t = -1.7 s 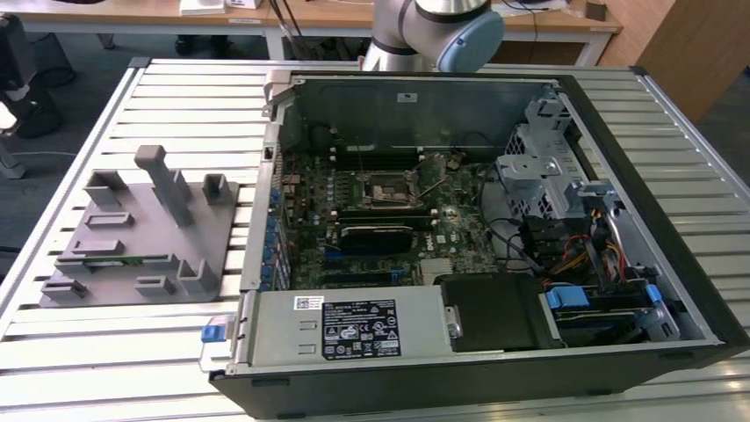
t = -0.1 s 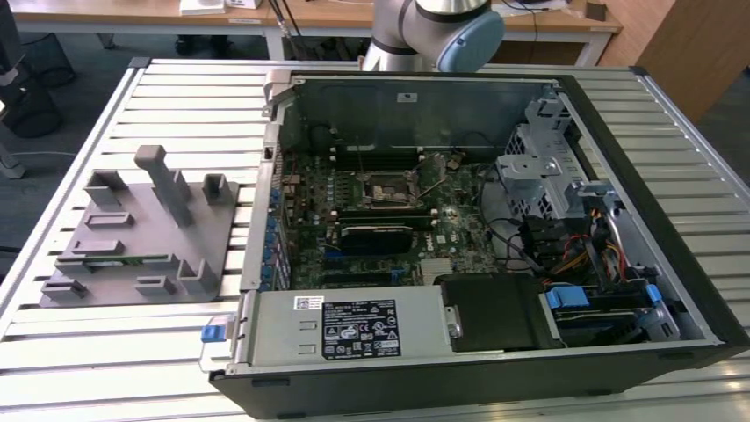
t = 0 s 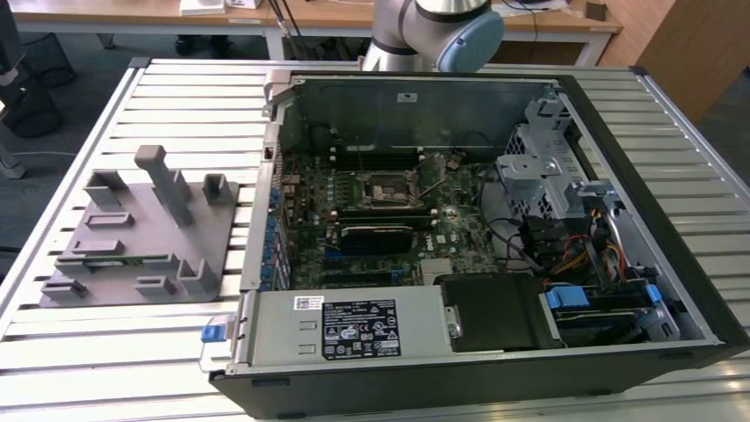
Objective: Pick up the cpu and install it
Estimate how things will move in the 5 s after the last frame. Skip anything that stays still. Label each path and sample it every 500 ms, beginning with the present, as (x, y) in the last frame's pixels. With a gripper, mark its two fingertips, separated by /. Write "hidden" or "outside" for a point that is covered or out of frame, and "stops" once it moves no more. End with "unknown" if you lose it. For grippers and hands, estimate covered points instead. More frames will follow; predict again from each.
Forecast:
square silver CPU chip: (0, 109) (0, 108) (0, 107) (1, 105) (5, 105) (11, 105) (16, 105) (22, 105) (30, 105) (36, 105) (42, 105)
gripper: (25, 114)/outside (25, 114)/outside (30, 114)/outside (38, 114)/outside (46, 114)/outside (53, 114)/(7, 113) (60, 114)/(13, 113) (65, 114)/(18, 113) (73, 114)/(26, 113) (78, 114)/(32, 113) (84, 114)/(38, 113)

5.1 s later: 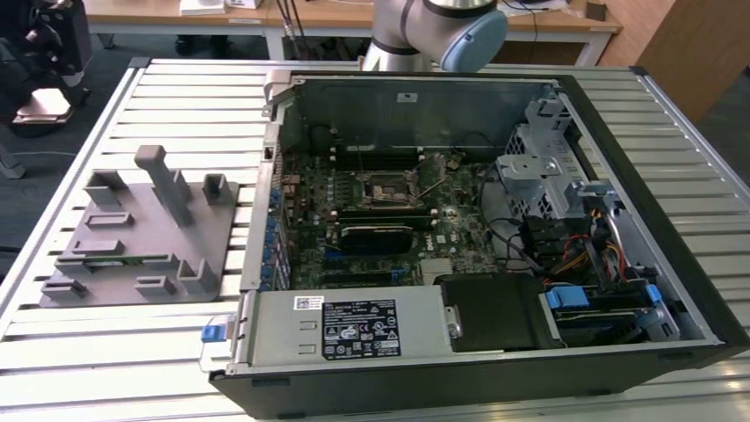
square silver CPU chip: (43, 105) (51, 105) (59, 105) (67, 105) (75, 105) (83, 105) (92, 105) (102, 105) (118, 105) (132, 105) (142, 105)
gripper: (85, 114)/(39, 113) (91, 114)/(45, 113) (98, 114)/(52, 113) (105, 114)/(59, 113) (113, 114)/(67, 113) (121, 114)/(75, 113) (129, 114)/(84, 113) (138, 114)/(93, 112) (153, 114)/(108, 112) (166, 114)/(122, 113) (176, 114)/(132, 113)

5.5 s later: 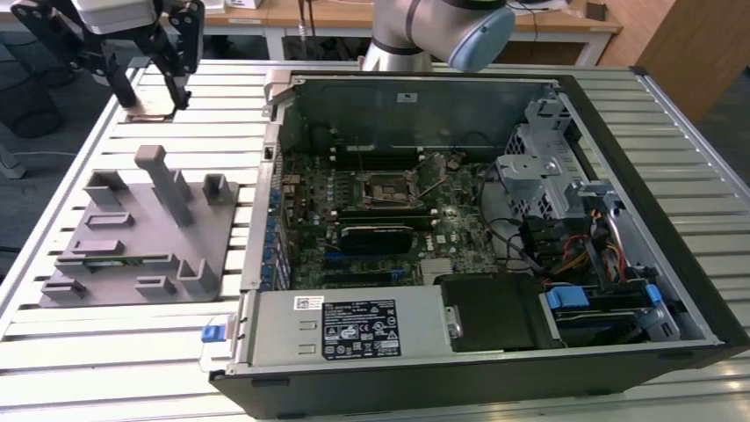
square silver CPU chip: (151, 105) (164, 105) (177, 105) (190, 105) (203, 106) (218, 107) (229, 107) (239, 107) (250, 107) (263, 107) (276, 107)
gripper: (184, 114)/(140, 113) (192, 114)/(149, 113) (204, 114)/(160, 113) (218, 114)/(174, 113) (233, 114)/(190, 113) (246, 114)/(204, 113) (257, 114)/(214, 113) (265, 114)/(222, 113) (275, 114)/(233, 113) (288, 114)/(246, 113) (300, 114)/(258, 113)

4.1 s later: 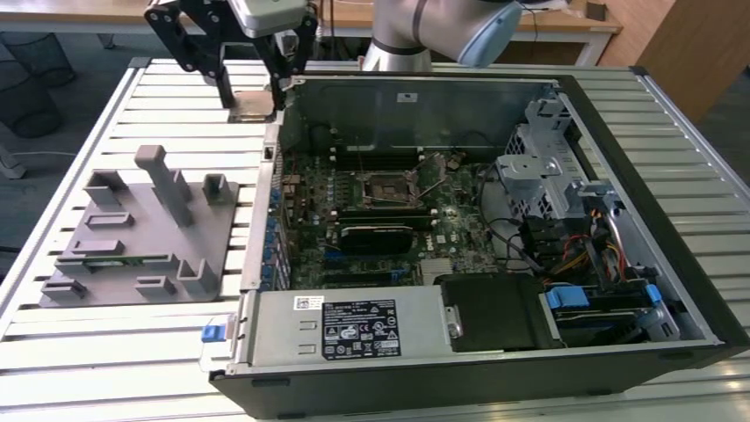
square silver CPU chip: (252, 107) (265, 107) (278, 107) (292, 107) (305, 107) (315, 107) (327, 107) (339, 107) (347, 107) (355, 107) (366, 104)
gripper: (278, 114)/(236, 113) (290, 114)/(248, 113) (302, 114)/(261, 113) (316, 114)/(274, 113) (327, 114)/(286, 113) (337, 114)/(296, 114) (348, 114)/(308, 114) (360, 115)/(320, 114) (365, 116)/(325, 115) (373, 115)/(334, 114) (386, 113)/(348, 112)

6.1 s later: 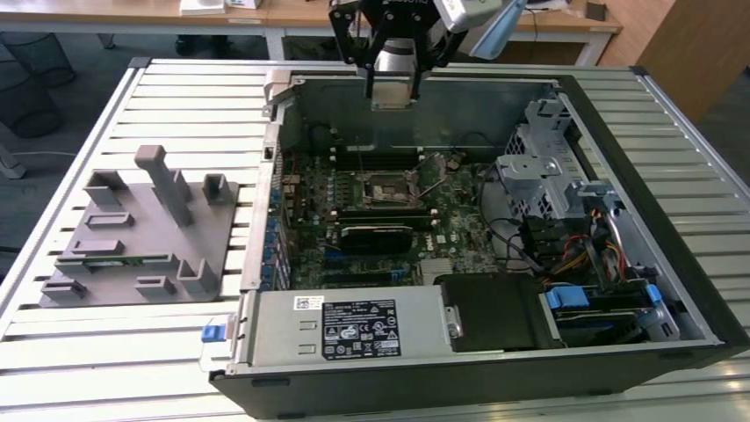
gripper: (407, 103)/(371, 102) (413, 103)/(377, 102) (418, 104)/(382, 103) (419, 105)/(384, 104) (420, 105)/(385, 104) (421, 107)/(385, 105) stops

